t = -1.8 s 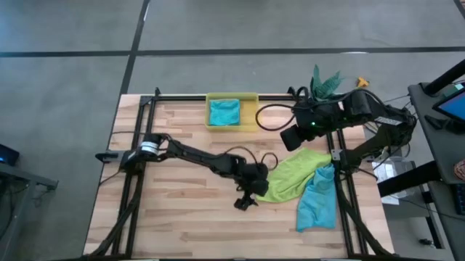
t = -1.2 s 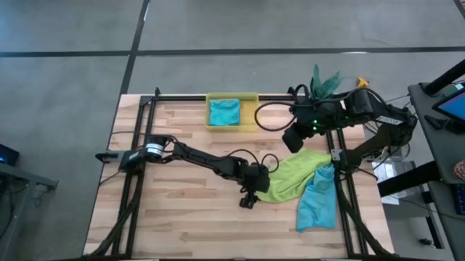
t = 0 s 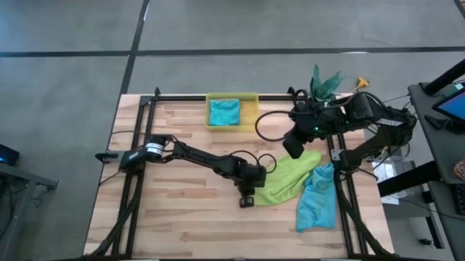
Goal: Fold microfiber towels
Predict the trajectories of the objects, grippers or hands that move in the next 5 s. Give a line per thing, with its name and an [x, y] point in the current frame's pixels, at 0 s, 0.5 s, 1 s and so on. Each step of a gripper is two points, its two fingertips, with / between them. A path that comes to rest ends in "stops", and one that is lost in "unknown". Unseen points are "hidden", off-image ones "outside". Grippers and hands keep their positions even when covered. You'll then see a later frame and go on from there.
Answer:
green microfiber towel: [286, 178] [285, 178] [285, 178] [285, 178] [285, 178] [282, 178] [267, 176] [245, 174] [237, 173] [232, 173] [232, 173]
robot's left gripper: [254, 193]/[254, 194] [253, 184]/[253, 184] [260, 183]/[260, 184] [259, 197]/[258, 203] [256, 199]/[255, 205] [250, 196]/[249, 203] [222, 187]/[221, 193] [202, 173]/[202, 179] [199, 169]/[199, 175] [195, 169]/[195, 175] [186, 168]/[186, 175]
robot's right gripper: [285, 135]/[285, 135] [287, 127]/[287, 127] [284, 120]/[284, 120] [284, 121]/[284, 120] [283, 121]/[283, 121] [283, 127]/[283, 127] [283, 127]/[283, 126] [277, 144]/[277, 144] [257, 165]/[257, 164] [242, 191]/[245, 186] [241, 197]/[243, 193]

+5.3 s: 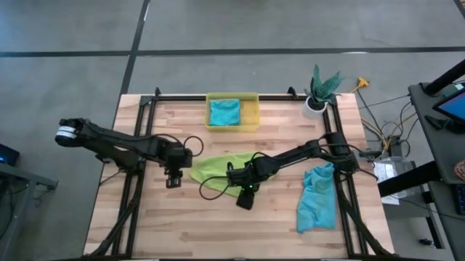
green microfiber towel: [232, 173] [232, 173] [234, 171] [235, 170] [236, 169] [236, 168] [233, 166] [232, 157] stops
robot's left gripper: [182, 168]/[182, 174] [185, 169]/[186, 175] [190, 170]/[190, 176] [199, 162]/[199, 168] [220, 164]/[220, 170] [220, 158]/[221, 165] [220, 160]/[221, 166] [217, 161]/[219, 167] [216, 162]/[218, 168] [216, 160]/[218, 166] [211, 160]/[213, 166]
robot's right gripper: [245, 198]/[247, 193] [245, 201]/[246, 198] [238, 187]/[238, 187] [248, 169]/[248, 169] [240, 157]/[240, 157] [235, 154]/[235, 154] [233, 146]/[233, 146] [230, 137]/[230, 137] [237, 134]/[237, 134] stops

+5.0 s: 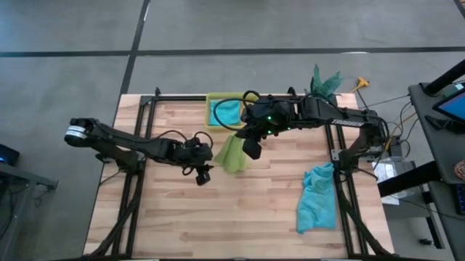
green microfiber towel: [232, 155] [232, 156] [232, 157] [233, 157] [234, 158] [234, 159] [224, 169] [214, 191] [220, 200] [220, 198] [220, 196]
robot's left gripper: [211, 160]/[213, 166] [214, 160]/[216, 166] [216, 159]/[218, 166] [216, 160]/[218, 167] [217, 165]/[217, 165] [204, 159]/[204, 159] [180, 164]/[180, 164] [166, 175]/[166, 175] [175, 184]/[175, 184] [188, 177]/[188, 177] [189, 181]/[189, 181]
robot's right gripper: [237, 135]/[237, 135] [237, 136]/[237, 136] [237, 137]/[237, 137] [237, 137]/[237, 137] [238, 138]/[238, 138] [244, 141]/[244, 141] [249, 159]/[249, 159] [251, 186]/[251, 186] [252, 175]/[252, 175] [247, 166]/[249, 163] [247, 174]/[248, 168]

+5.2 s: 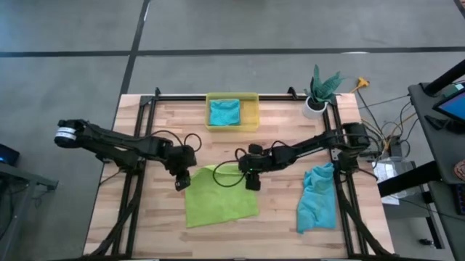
green microfiber towel: [220, 195] [220, 195] [220, 195] [220, 195] [220, 194] [219, 194] [217, 193] [217, 192] [221, 190] [222, 188] [225, 186]
robot's left gripper: [190, 180]/[190, 180] [192, 178]/[192, 178] [197, 177]/[197, 177] [198, 177]/[198, 177] [200, 178]/[200, 178] [200, 177]/[200, 177] [199, 178]/[199, 178] [184, 179]/[184, 179] stops
robot's right gripper: [243, 174]/[244, 165] [246, 179]/[246, 172] [247, 177]/[247, 173] [249, 175]/[249, 173] [244, 173]/[245, 171] [247, 172]/[247, 170] [239, 169]/[239, 169] [240, 163]/[240, 163] [244, 161]/[244, 161] [239, 152]/[239, 152] [237, 154]/[238, 151]

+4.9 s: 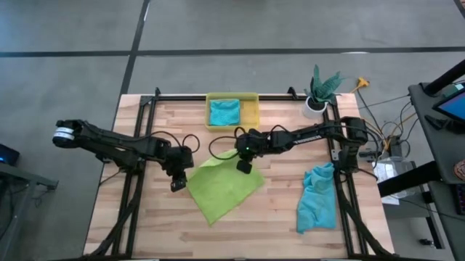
robot's right gripper: [238, 154]/[239, 152] [239, 153]/[240, 149] [233, 158]/[233, 152] [230, 149]/[230, 146] [233, 147]/[234, 143] [234, 153]/[234, 151] [235, 155]/[234, 151] [234, 154]/[234, 152] [234, 153]/[234, 150] [235, 152]/[235, 151] [237, 142]/[237, 142]

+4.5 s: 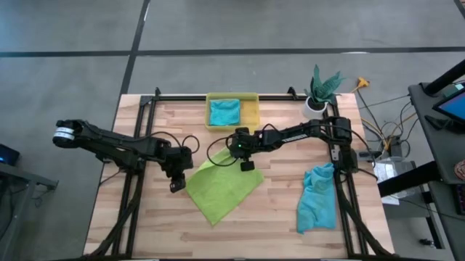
green microfiber towel: [225, 185] [227, 182] [231, 175] [234, 166] [233, 165] [232, 170] [232, 172] stops
robot's left gripper: [184, 184]/[184, 184] [182, 184]/[182, 184] [196, 161]/[196, 161] [199, 145]/[199, 145] [198, 145]/[198, 145] [193, 158]/[193, 158] [198, 168]/[198, 168] [198, 175]/[198, 175] [198, 175]/[198, 175] [198, 176]/[198, 176] [196, 180]/[196, 180]
robot's right gripper: [235, 152]/[235, 151] [237, 142]/[237, 142] [257, 136]/[257, 136] [267, 137]/[267, 137] [270, 141]/[270, 141] [270, 162]/[270, 162] [261, 165]/[261, 165] [259, 175]/[259, 175] [261, 179]/[261, 179] stops

